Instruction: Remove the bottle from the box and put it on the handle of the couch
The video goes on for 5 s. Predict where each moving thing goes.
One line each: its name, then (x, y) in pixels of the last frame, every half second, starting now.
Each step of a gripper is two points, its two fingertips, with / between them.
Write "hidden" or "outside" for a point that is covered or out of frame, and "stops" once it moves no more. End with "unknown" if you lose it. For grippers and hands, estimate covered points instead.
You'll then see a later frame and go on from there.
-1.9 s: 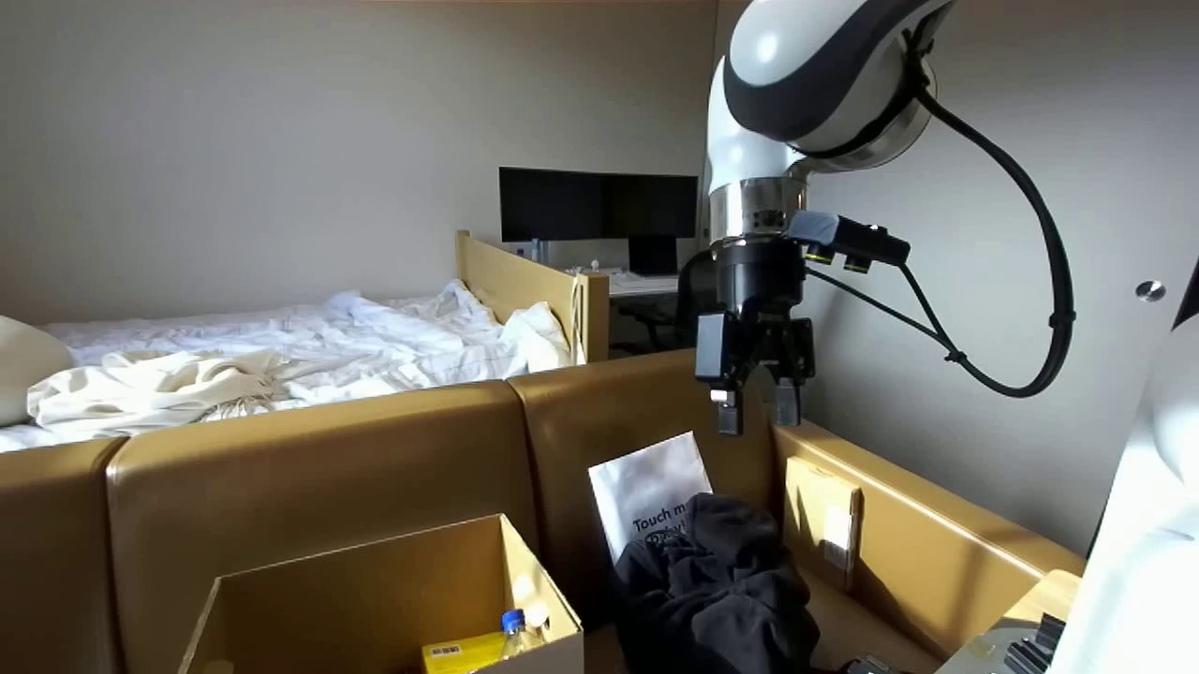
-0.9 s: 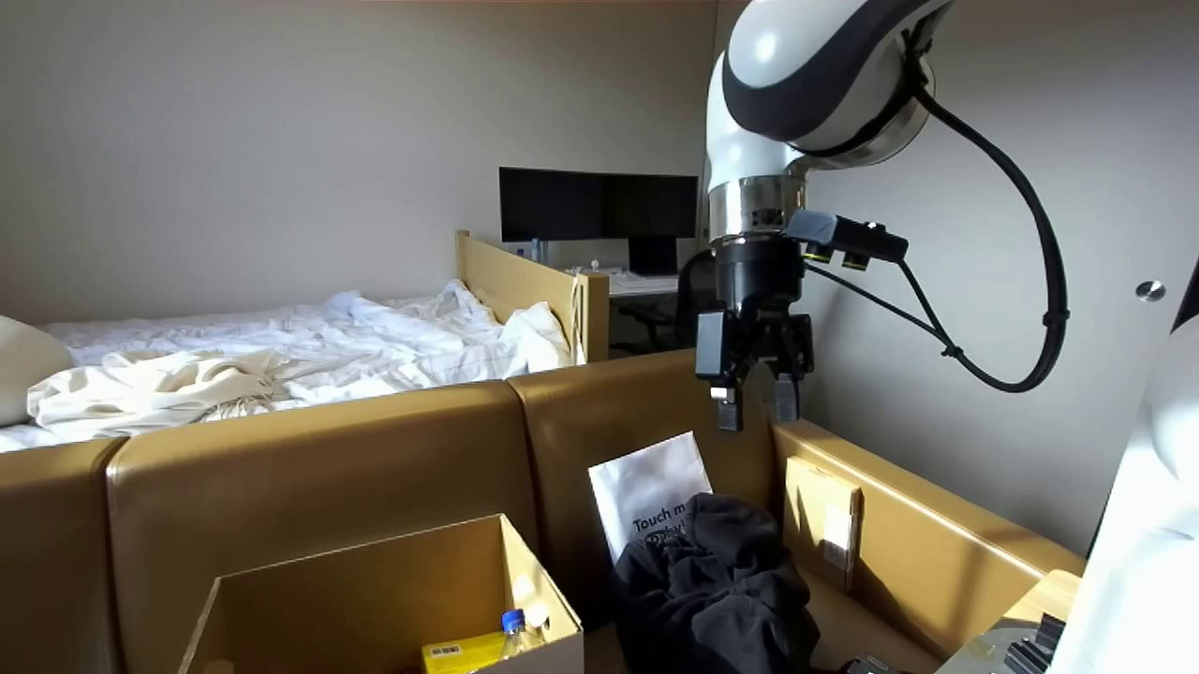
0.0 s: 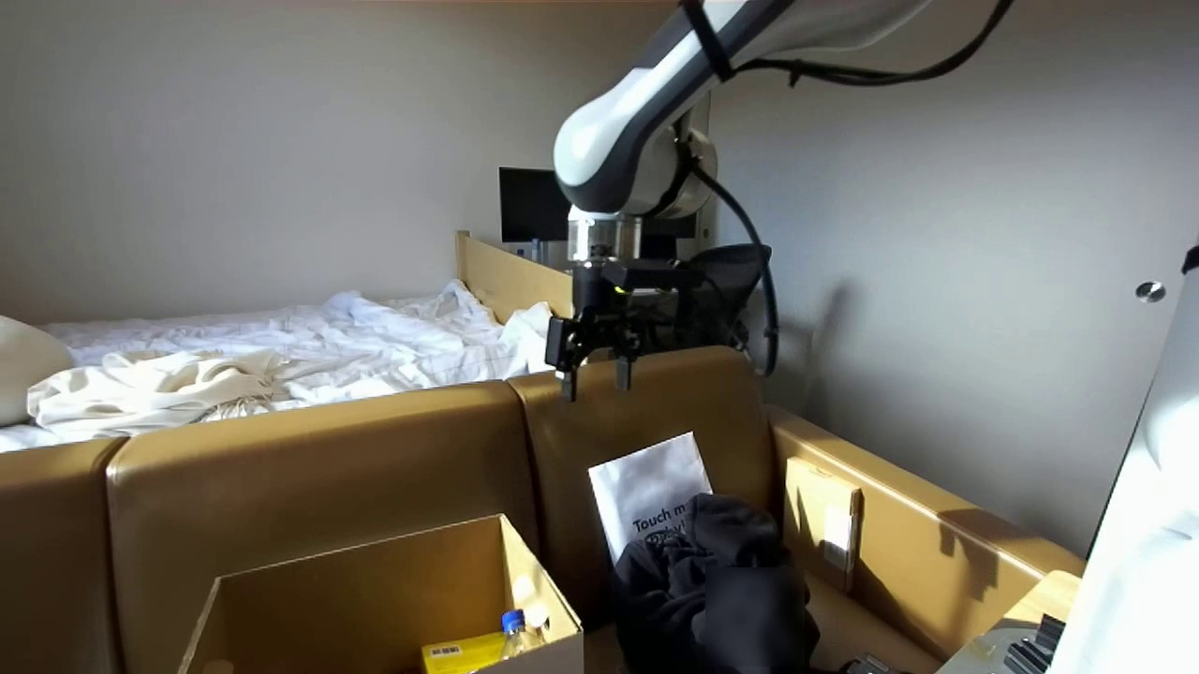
gripper: (622, 389)/(571, 400) (513, 452)/(457, 467) (487, 505)/(427, 527) (451, 516)/(400, 549) (423, 455)/(377, 487) (398, 458)/(359, 496) (372, 430)/(343, 472) (353, 453)/(338, 496) (405, 448)/(403, 490) (455, 495)/(472, 535) (480, 577)/(509, 617)

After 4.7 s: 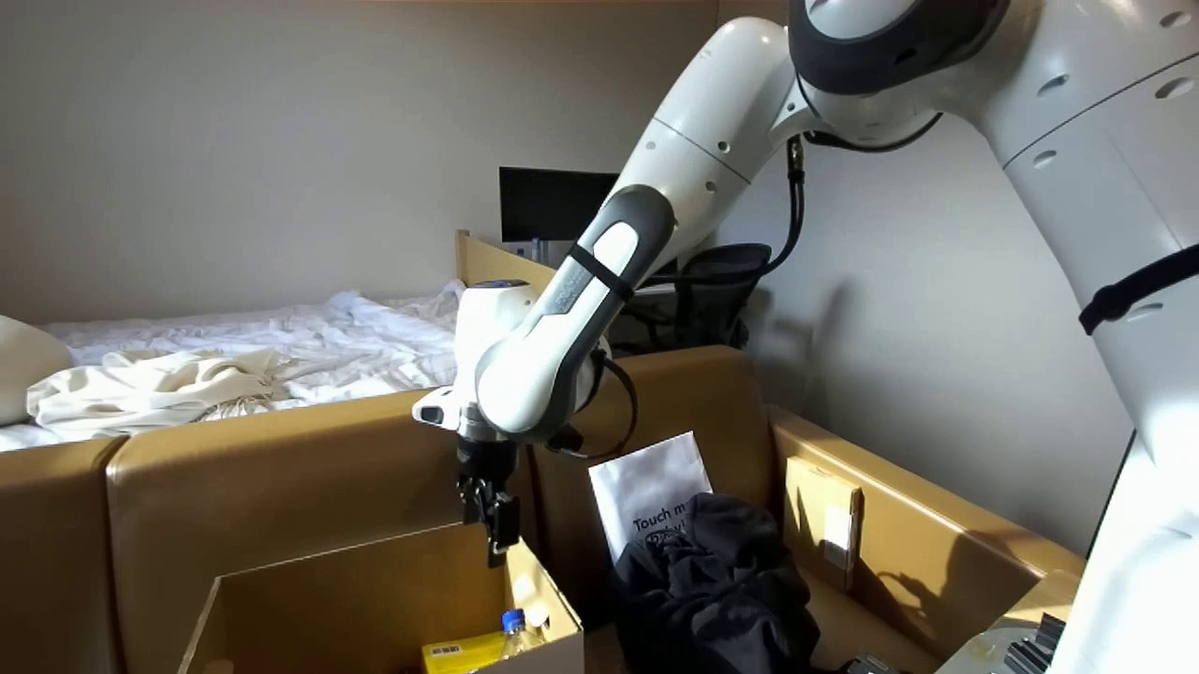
gripper: (471, 522)/(493, 562) (495, 589)/(525, 626) (526, 590)/(554, 620) (520, 594)/(545, 622) (495, 627)/(520, 651) (501, 627)/(525, 647) (511, 624)/(534, 643) (511, 623)/(533, 644) (510, 616)/(527, 641) (510, 628)/(527, 653) (512, 628)/(523, 646)

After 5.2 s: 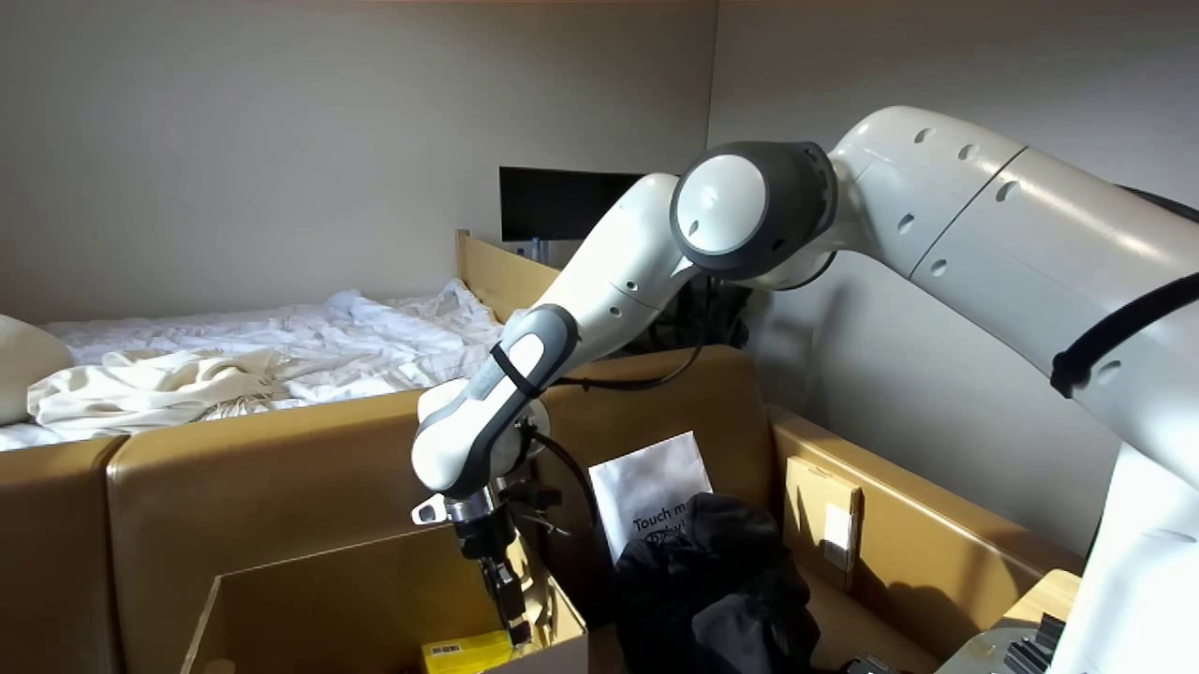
gripper: (512, 628)/(520, 640) (486, 609)/(487, 610) (504, 590)/(508, 597) (529, 599)/(531, 623) (514, 571)/(510, 605) (481, 587)/(475, 624) (477, 565)/(475, 604) (492, 549)/(492, 592) (495, 553)/(495, 596) (495, 554)/(495, 597) (482, 571)/(478, 615)

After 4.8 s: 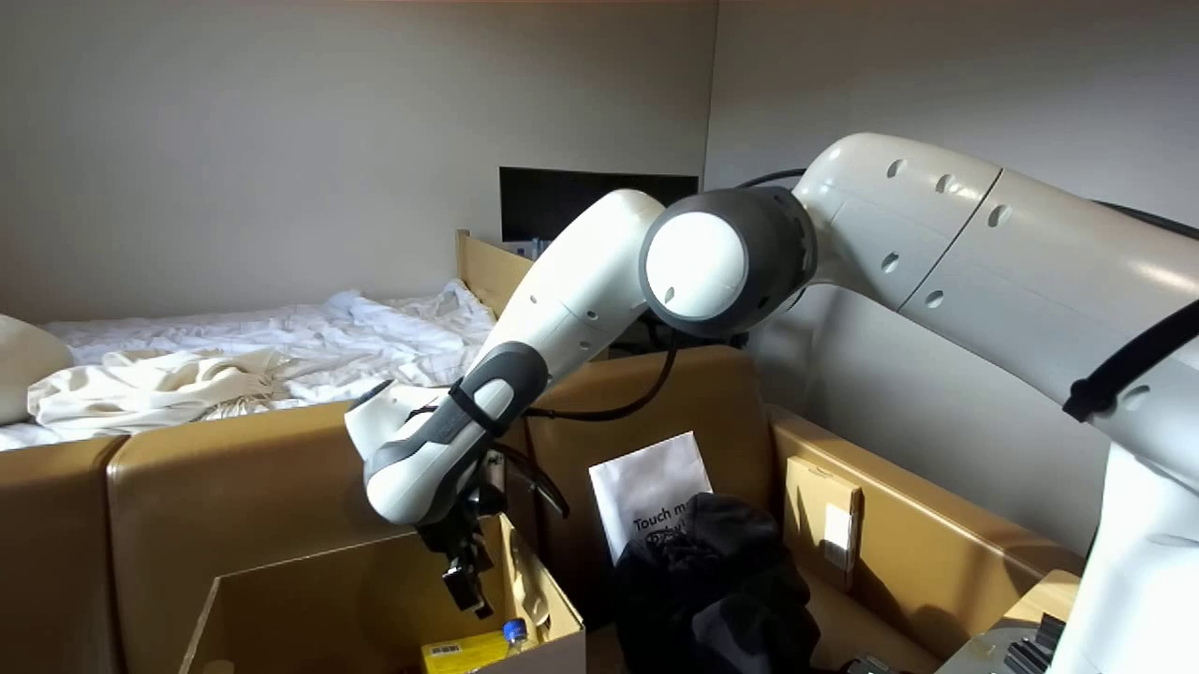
open cardboard box: (384, 618) (384, 618) (384, 618) (384, 618) (385, 618) (388, 618) (394, 617) (401, 617) (408, 616) stops
gripper: (489, 568)/(487, 612) (473, 576)/(468, 621) (480, 595)/(473, 641) (487, 615)/(477, 660) (494, 627)/(488, 671) (499, 630)/(497, 670) (506, 624)/(504, 663) (506, 623)/(505, 660) (528, 610)/(533, 641) (538, 602)/(546, 632) (535, 607)/(544, 641)

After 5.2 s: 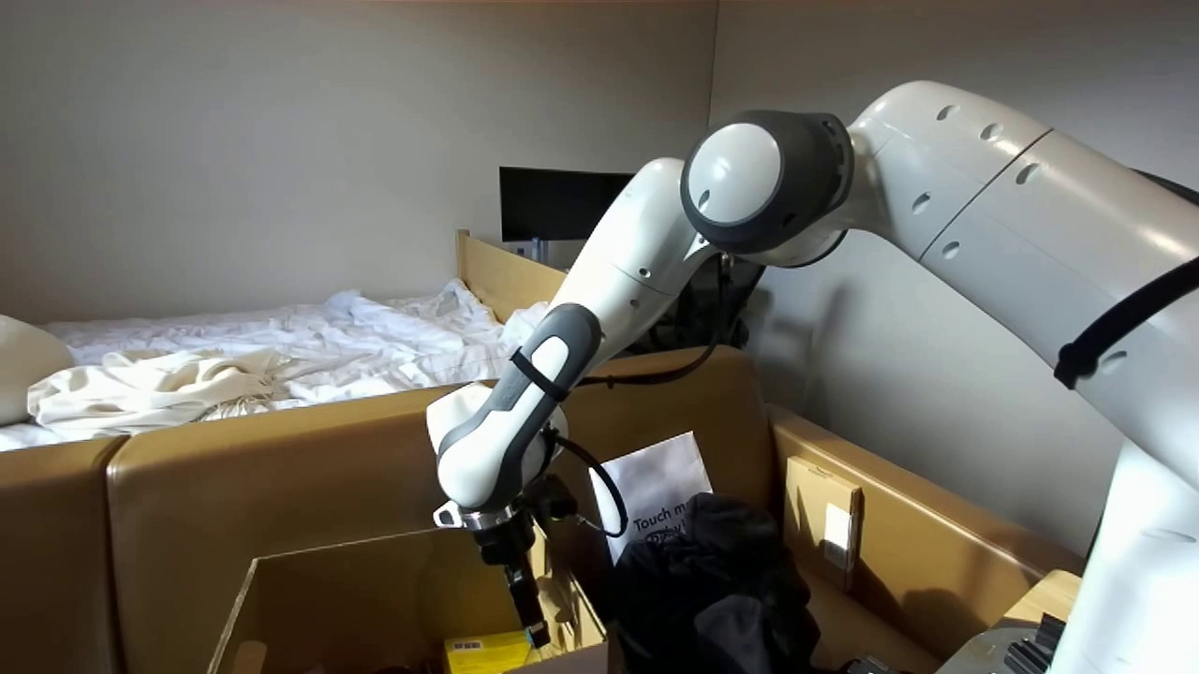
open cardboard box: (414, 614) (423, 614) (420, 614) (428, 612) (428, 612) (428, 612) (429, 612) (429, 612) (433, 611) stops
gripper: (534, 607)/(542, 642) (543, 602)/(544, 640) (539, 604)/(540, 642) (544, 599)/(556, 629) (531, 604)/(554, 630) (498, 614)/(528, 633) (514, 638)/(549, 646) (519, 611)/(548, 622) (521, 628)/(552, 634) (534, 637)/(560, 641) (555, 638)/(567, 637)

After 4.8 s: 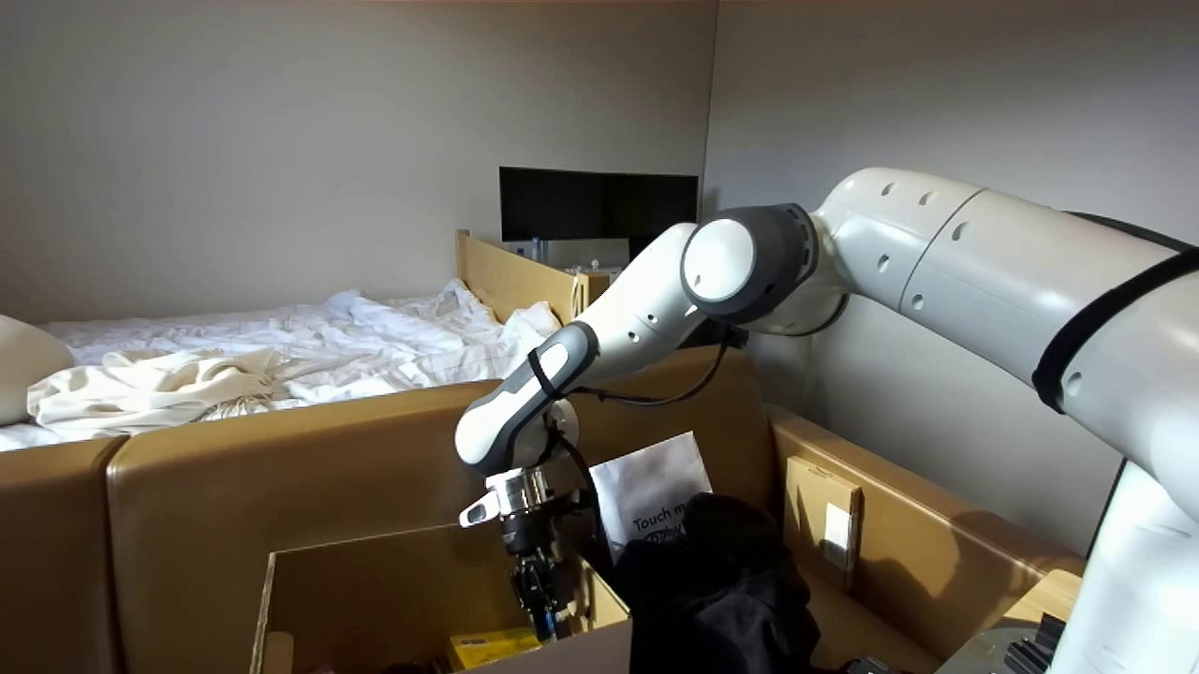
clear water bottle with blue cap: (562, 667) (566, 665) (569, 665) (571, 665) (568, 665) (547, 652) (513, 623) (489, 589) (511, 510) (554, 454) (612, 435)
gripper: (547, 639)/(565, 639) (557, 634)/(568, 632) (562, 621)/(584, 612) (568, 618)/(585, 611) (567, 617)/(579, 613) (541, 595)/(551, 595) (498, 559)/(507, 563) (483, 521)/(486, 531) (505, 450)/(502, 461) (573, 376)/(565, 386) (651, 374)/(642, 384)

